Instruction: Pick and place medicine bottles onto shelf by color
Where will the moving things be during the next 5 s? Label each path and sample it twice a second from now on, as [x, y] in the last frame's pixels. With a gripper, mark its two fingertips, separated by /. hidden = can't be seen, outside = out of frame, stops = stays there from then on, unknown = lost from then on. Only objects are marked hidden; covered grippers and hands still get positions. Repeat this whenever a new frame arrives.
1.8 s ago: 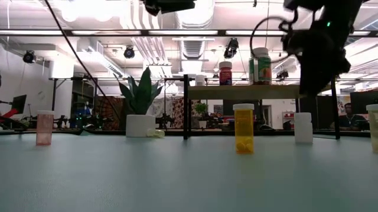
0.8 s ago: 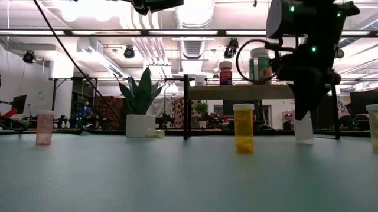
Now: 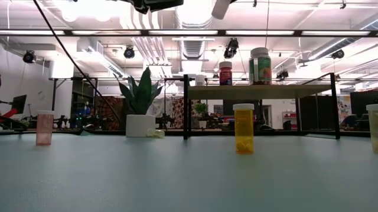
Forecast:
white medicine bottle: [222, 6] hidden hidden hidden [280, 81] stops
robot's left gripper: [183, 2]/outside [183, 2]/outside [183, 4]/outside [183, 4]/outside [183, 4]/outside [183, 4]/outside [182, 10]/[183, 2] [180, 9]/outside [99, 90]/[111, 84] [40, 113]/[54, 115] [42, 116]/[48, 118]
robot's right gripper: [223, 1]/[226, 6] [257, 57]/[261, 57] [272, 69]/[277, 69] [279, 77]/[285, 77] [274, 78]/[282, 79] [269, 50]/[275, 53] outside/[267, 3] outside outside/[285, 6] outside/[283, 9] outside/[282, 10]

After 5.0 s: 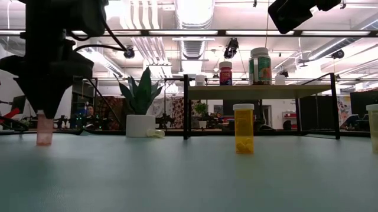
pink pill bottle: [45, 128] [111, 122] [155, 122] [163, 127] stops
robot's left gripper: [42, 116]/[48, 118] [101, 105]/[106, 103] [156, 114]/[157, 115] [161, 114]/[162, 116] [158, 103]/[159, 105] [160, 64]/[156, 63] [113, 127]/[110, 124] [92, 158]/[92, 158] [105, 119]/[105, 118] [117, 94]/[117, 94] [118, 93]/[118, 93]
robot's right gripper: outside/[282, 10] [294, 1]/[281, 11] outside/[279, 8] outside/[280, 8] [265, 25]/[259, 32] [218, 61]/[215, 66] [209, 51]/[207, 56] [179, 85]/[183, 90] [174, 89]/[179, 94] [167, 109]/[173, 111] [154, 123]/[160, 123]

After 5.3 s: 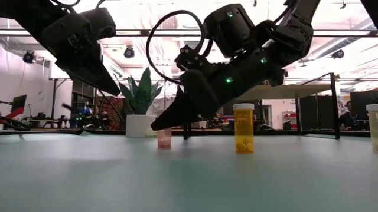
pink pill bottle: [164, 128] [167, 121] [200, 97] [253, 63] [286, 54] [291, 69] [295, 65] [300, 61] [304, 68] [296, 70] [294, 74]
robot's left gripper: [118, 94]/[118, 93] [119, 94]/[119, 93] [138, 67]/[139, 66] [161, 19]/[161, 19] [164, 9]/[164, 10] [162, 18]/[163, 19] [162, 17]/[162, 18] stops
robot's right gripper: [154, 127]/[160, 126] [158, 126]/[160, 126] [190, 54]/[191, 57] [258, 26]/[260, 29] [285, 56]/[288, 58] [282, 69]/[285, 71] [276, 50]/[279, 51] [296, 58]/[300, 59] [299, 67]/[304, 68] [291, 69]/[296, 69] [290, 74]/[296, 74]

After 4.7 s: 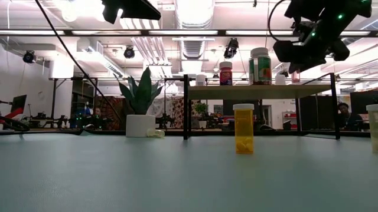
robot's right gripper: [291, 72]/[296, 71] [289, 75]/[297, 74] [281, 65]/[291, 65] [285, 45]/[288, 45] [295, 58]/[295, 58] [291, 62]/[291, 62] [292, 67]/[292, 67] [288, 71]/[288, 71] [293, 70]/[293, 70] [296, 68]/[296, 68] [283, 51]/[283, 51]

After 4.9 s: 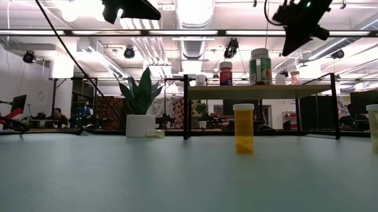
pale yellow pill bottle: [376, 128] [376, 128] [376, 128] [376, 128] [376, 128] [376, 128] [377, 128] [377, 113] [307, 35] [276, 21] [263, 28]
robot's right gripper: [284, 55]/[284, 55] [299, 56]/[299, 56] [328, 80]/[328, 80] [352, 72]/[359, 80] outside outside outside outside [321, 7]/[321, 19] outside/[256, 4] [269, 25]/[273, 26]

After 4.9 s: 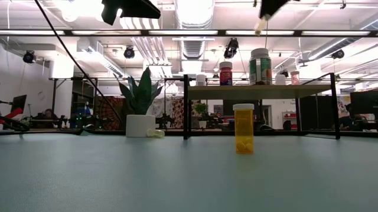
pale yellow pill bottle: [262, 25] [270, 44] [278, 59] [283, 71] [282, 76] [279, 78] [277, 78] [277, 78] [276, 78] stops
robot's right gripper: [262, 19]/[266, 20] [272, 39]/[276, 39] [277, 55]/[281, 55] [284, 67]/[287, 68] [279, 77]/[282, 77] [274, 77]/[279, 77] [275, 71]/[279, 72] [281, 60]/[285, 61] [282, 69]/[285, 71] [276, 75]/[277, 75] [271, 58]/[272, 58]

